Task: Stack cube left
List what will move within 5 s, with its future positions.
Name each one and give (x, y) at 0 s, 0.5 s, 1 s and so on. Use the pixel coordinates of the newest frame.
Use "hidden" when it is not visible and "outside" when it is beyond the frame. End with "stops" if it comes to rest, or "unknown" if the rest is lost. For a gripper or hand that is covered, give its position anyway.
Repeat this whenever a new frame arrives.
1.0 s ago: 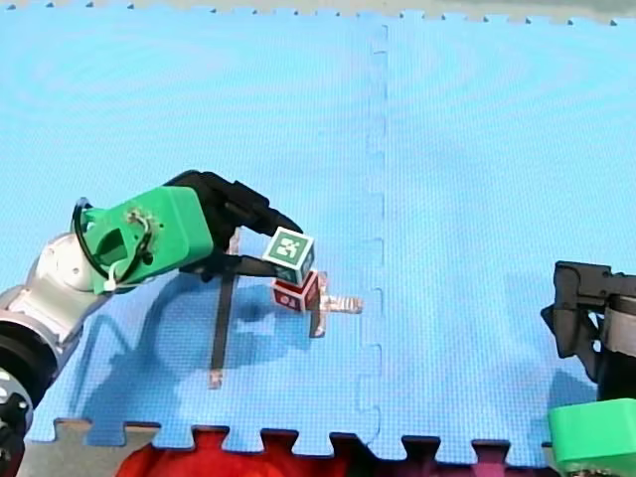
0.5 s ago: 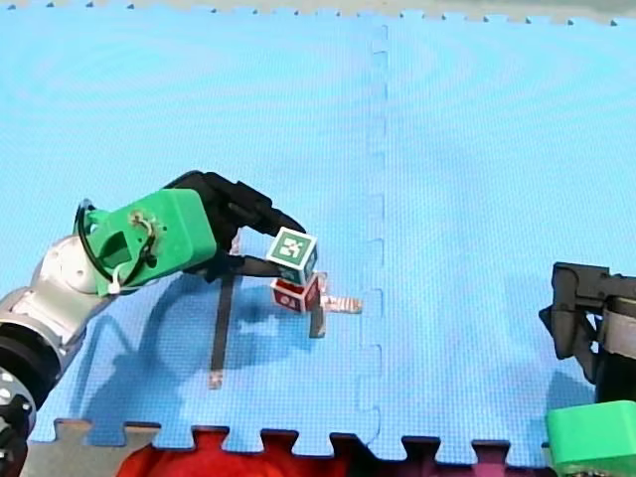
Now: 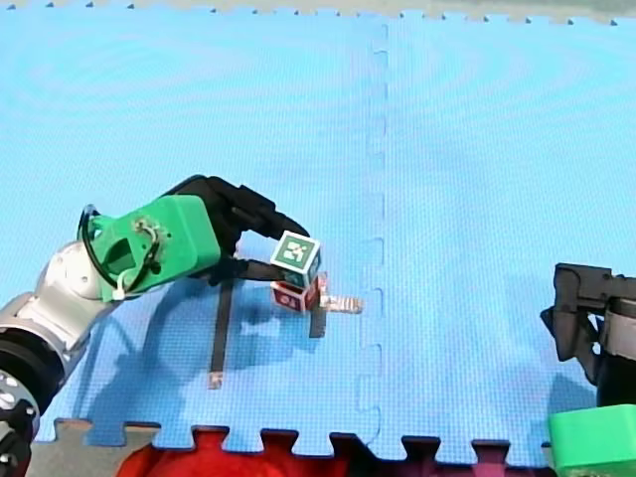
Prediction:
green cube with white markings: (296, 259) (295, 263) (293, 266) (291, 264) (290, 261) (290, 262) (290, 266) stops
robot's left hand: (249, 279) (248, 285) (246, 285) (245, 283) (244, 281) (244, 283) (244, 290) (244, 293) (243, 294) (246, 296) (252, 294)

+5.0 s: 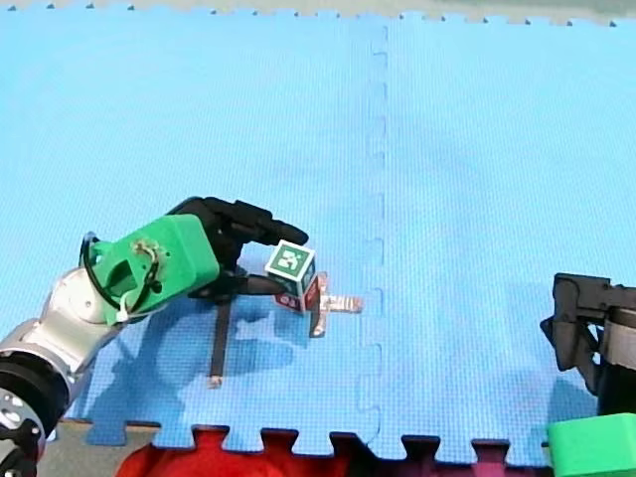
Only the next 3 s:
robot's left hand: (252, 295) (246, 302) (236, 293) (172, 217) (122, 201) (144, 200) (161, 186)
robot's right hand: (535, 308) (536, 306) (537, 304) (538, 305) (538, 308) (511, 290) (476, 203)

